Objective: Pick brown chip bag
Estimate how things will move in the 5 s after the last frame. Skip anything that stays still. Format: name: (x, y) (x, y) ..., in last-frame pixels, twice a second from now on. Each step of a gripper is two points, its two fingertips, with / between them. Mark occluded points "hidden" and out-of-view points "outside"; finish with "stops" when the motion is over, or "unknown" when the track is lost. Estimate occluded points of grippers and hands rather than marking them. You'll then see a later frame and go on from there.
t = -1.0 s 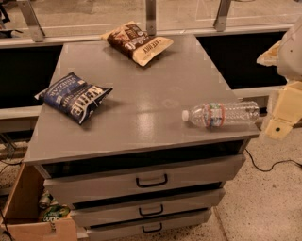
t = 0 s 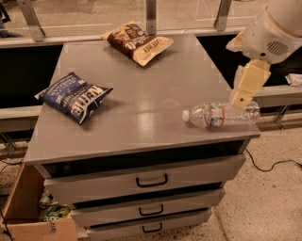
robot gripper: (236, 110)/(231, 101) (219, 95)/(215, 87) (202, 80)/(199, 72) (181, 68)/(180, 60) (155, 61)/(155, 53) (137, 57)/(143, 48) (130, 56)/(141, 47) (127, 56)/(145, 47) (123, 58)/(146, 48) (126, 60)/(148, 51) (128, 58)/(142, 52)

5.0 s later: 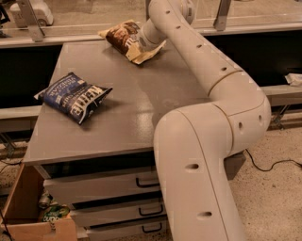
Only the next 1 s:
brown chip bag: (132, 42) (126, 39) (125, 35)
robot gripper: (128, 58)/(142, 52) (132, 48)/(137, 46) (138, 34)/(141, 32)

